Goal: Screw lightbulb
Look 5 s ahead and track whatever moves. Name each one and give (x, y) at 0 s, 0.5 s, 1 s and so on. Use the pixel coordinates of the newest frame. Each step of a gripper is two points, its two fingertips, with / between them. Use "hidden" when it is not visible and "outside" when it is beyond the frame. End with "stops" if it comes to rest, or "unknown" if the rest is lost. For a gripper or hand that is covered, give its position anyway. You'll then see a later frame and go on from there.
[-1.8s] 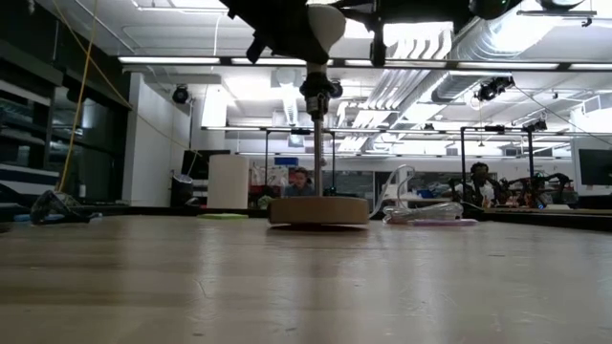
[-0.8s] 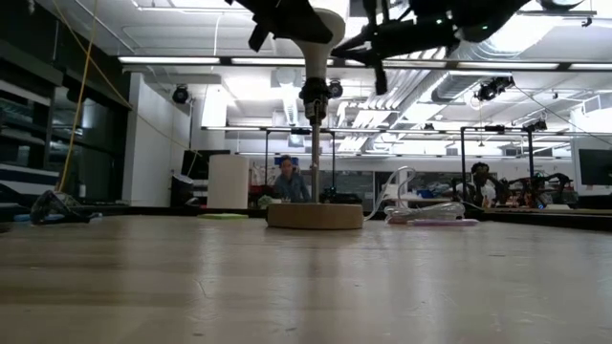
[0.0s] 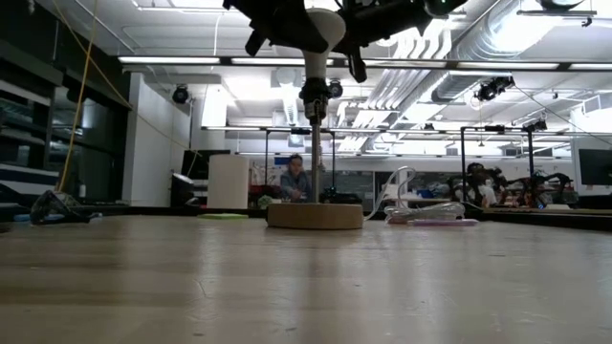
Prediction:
translucent purple pen: (443, 222) (443, 222) (470, 226) (492, 232) (497, 240) (503, 248) stops
robot's left gripper: (324, 46)/(324, 46) (317, 59)/(317, 59) (312, 64)/(312, 64) (306, 73)/(306, 73) (293, 75)/(293, 75) (254, 31)/(254, 31) outside outside outside outside (275, 12)/(275, 12)
robot's right gripper: (307, 48)/(307, 48) (310, 42)/(310, 42) (333, 39)/(333, 39) (356, 25)/(356, 25) (403, 20)/(403, 20) (456, 6)/(456, 6) outside outside outside outside (359, 22)/(359, 22)

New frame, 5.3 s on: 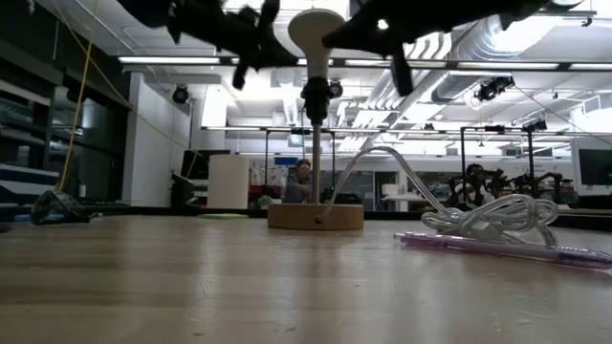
table lamp with round wooden base, white bulb and cord: (317, 129) (320, 128) (322, 125) (328, 122) (334, 119) (335, 118) stops
translucent purple pen: (504, 249) (504, 249) (504, 249) (507, 249) (509, 249) (510, 249) (511, 249) (512, 249) (514, 249) (519, 249) (535, 249)
robot's left gripper: (298, 61)/(298, 61) (328, 107)/(328, 107) (328, 120)/(328, 120) (336, 113)/(336, 113) (325, 134)/(325, 134) (312, 55)/(312, 55) (323, 31)/(323, 31) (326, 15)/(326, 15) outside outside (268, 45)/(268, 45)
robot's right gripper: (324, 43)/(324, 43) (306, 61)/(306, 61) (334, 39)/(334, 39) (359, 17)/(359, 17) (390, 18)/(390, 18) outside outside outside outside outside (397, 3)/(397, 3)

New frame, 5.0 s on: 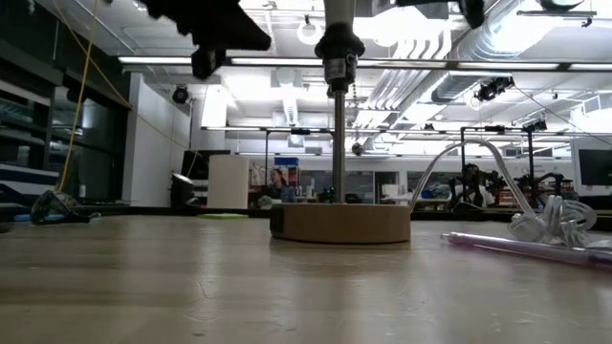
table lamp with round wooden base, white bulb and cord: (339, 117) (339, 117) (341, 117) (346, 118) (350, 119) (350, 119) (350, 119) (355, 119) stops
robot's left gripper: (268, 45)/(268, 45) (322, 133)/(327, 123) (324, 162)/(341, 143) (337, 171)/(343, 166) (332, 185)/(332, 185) (336, 171)/(340, 168) (338, 166)/(353, 154) (350, 149)/(360, 139) (380, 155)/(381, 154) (369, 175)/(371, 174) (376, 178)/(377, 177)
robot's right gripper: (397, 3)/(397, 3) outside outside outside outside outside outside outside outside outside outside

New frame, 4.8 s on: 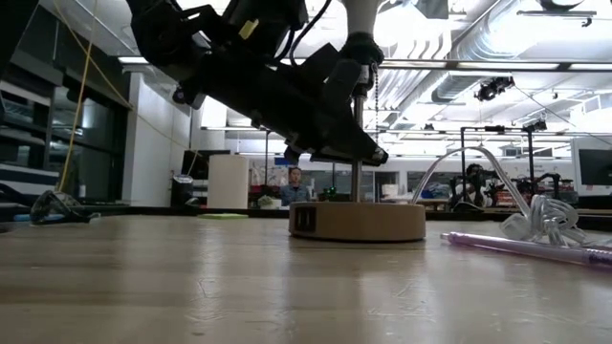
robot's left gripper: (371, 182)/(372, 181) (377, 178)/(378, 178) (380, 172)/(384, 169) (359, 166)/(375, 155) (289, 154)/(292, 149) (286, 54)/(287, 53) (338, 17)/(338, 17) outside outside outside outside

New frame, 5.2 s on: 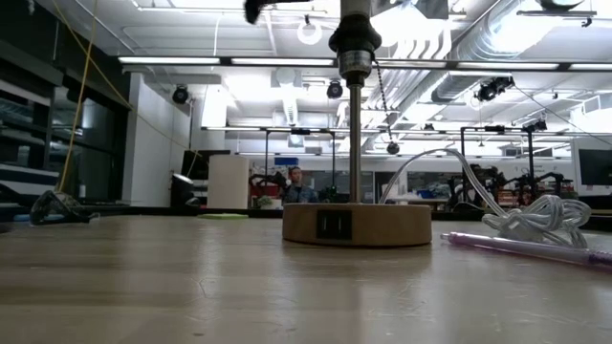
table lamp with round wooden base, white bulb and cord: (356, 116) (354, 117) (357, 114) (360, 113) (364, 114) (368, 115) (368, 115) (367, 115) (366, 114) (362, 114) (360, 114)

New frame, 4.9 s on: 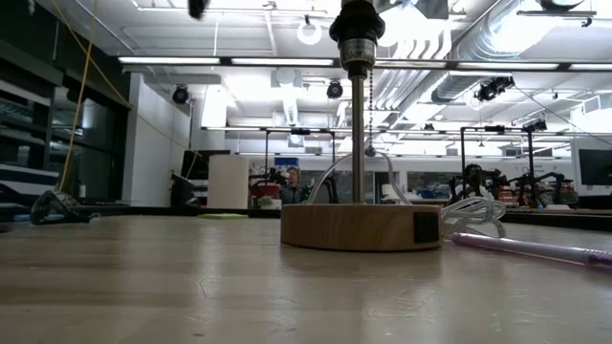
table lamp with round wooden base, white bulb and cord: (360, 114) (360, 114) (355, 113) (344, 113) (344, 113) (344, 113) (322, 113) (327, 112) (327, 112) (326, 111) (296, 110)

